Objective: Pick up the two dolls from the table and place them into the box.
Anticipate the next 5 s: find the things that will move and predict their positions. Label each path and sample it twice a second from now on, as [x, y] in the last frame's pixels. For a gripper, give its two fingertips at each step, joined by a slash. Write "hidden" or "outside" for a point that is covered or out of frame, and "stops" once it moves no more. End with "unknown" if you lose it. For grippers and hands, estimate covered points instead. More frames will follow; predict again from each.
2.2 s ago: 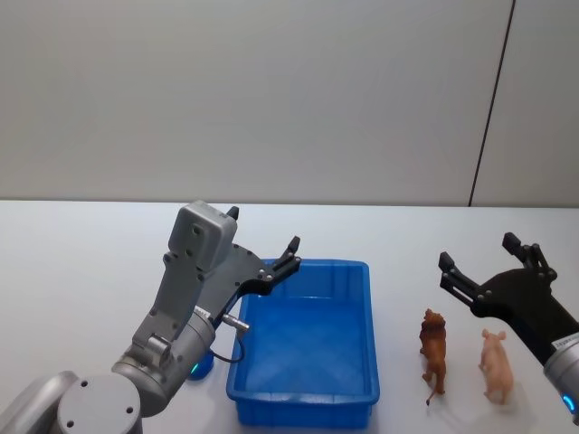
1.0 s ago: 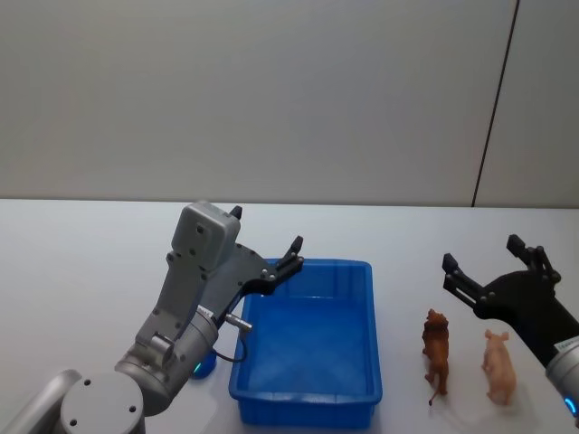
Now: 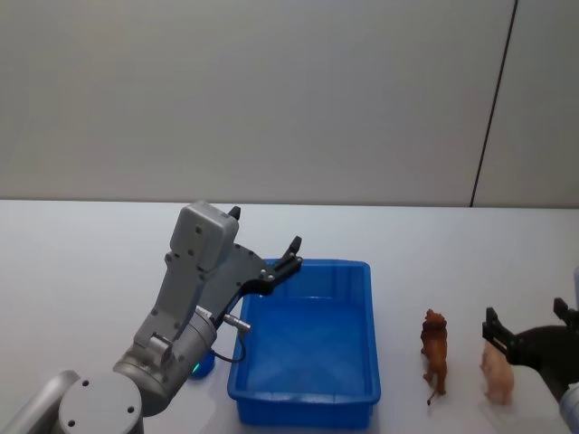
pink toy pig: [497, 366] [497, 366] [497, 366] [496, 365] [492, 354] [483, 316] [437, 285] [349, 308] [281, 340] stops
robot's right gripper: [486, 317]/[550, 306] [486, 350]/[546, 342] [469, 362]/[527, 354] [469, 369]/[508, 365] [477, 366]/[499, 363] [467, 327]/[489, 323] [420, 297]/[442, 290] [349, 294]/[373, 282] [306, 308]/[352, 284] [333, 310]/[385, 288] [387, 325]/[443, 307]

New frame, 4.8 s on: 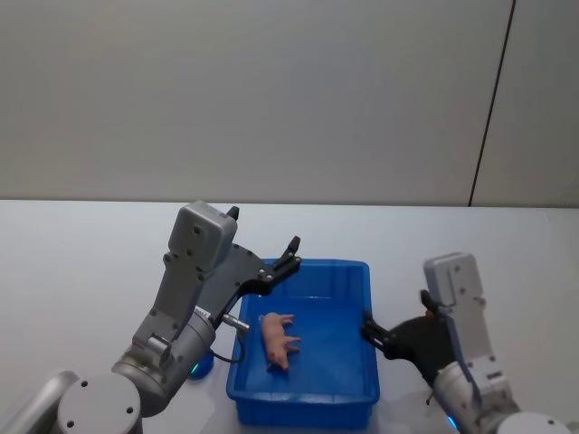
brown toy lion: [434, 351] [434, 351] [434, 351] [431, 341] [426, 330] [411, 298] [359, 299] [326, 316] [309, 329] stops
robot's left gripper: [234, 209]/[292, 238] [234, 210]/[292, 238] [234, 210]/[292, 238] [234, 210]/[292, 238] [234, 209]/[292, 238] [234, 210]/[292, 238] [234, 209]/[292, 238] [234, 210]/[292, 238] [234, 210]/[292, 238] [233, 212]/[290, 240] [209, 232]/[266, 255]
robot's right gripper: [365, 318]/[420, 298] [409, 333]/[466, 317] [412, 352]/[468, 337] [413, 362]/[449, 353] [419, 348]/[435, 344] [408, 300]/[425, 296] [357, 280]/[376, 274] [322, 297]/[363, 280] [360, 299]/[414, 283] [407, 306]/[465, 294] [423, 308]/[482, 298]

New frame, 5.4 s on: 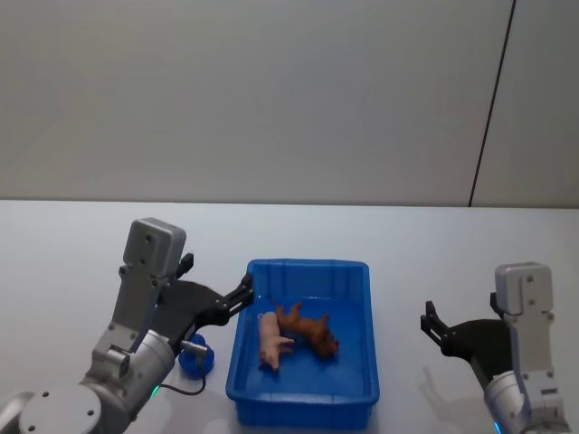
round blue toy: [196, 358] [196, 358] [196, 358] [196, 358] [196, 358] [198, 354] [200, 346] [230, 332] [260, 317] [289, 302] [337, 364]
robot's left gripper: [189, 256]/[244, 275] [175, 295]/[229, 308] [164, 313]/[217, 325] [164, 316]/[216, 329] [170, 327]/[213, 339] [185, 337]/[205, 343] [195, 329]/[206, 332] [209, 287]/[216, 290] [245, 250]/[250, 252] [284, 232]/[304, 245] [291, 221]/[333, 250]

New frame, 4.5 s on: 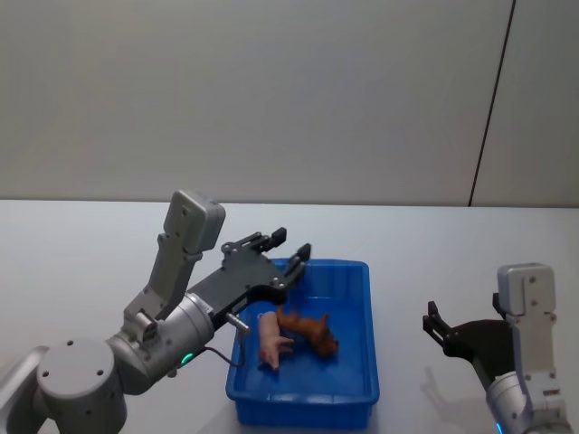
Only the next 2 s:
round blue toy: [289, 302] [337, 364] [333, 362] stops
robot's left gripper: [284, 232]/[304, 245] [291, 221]/[333, 250] [292, 218]/[340, 252] stops

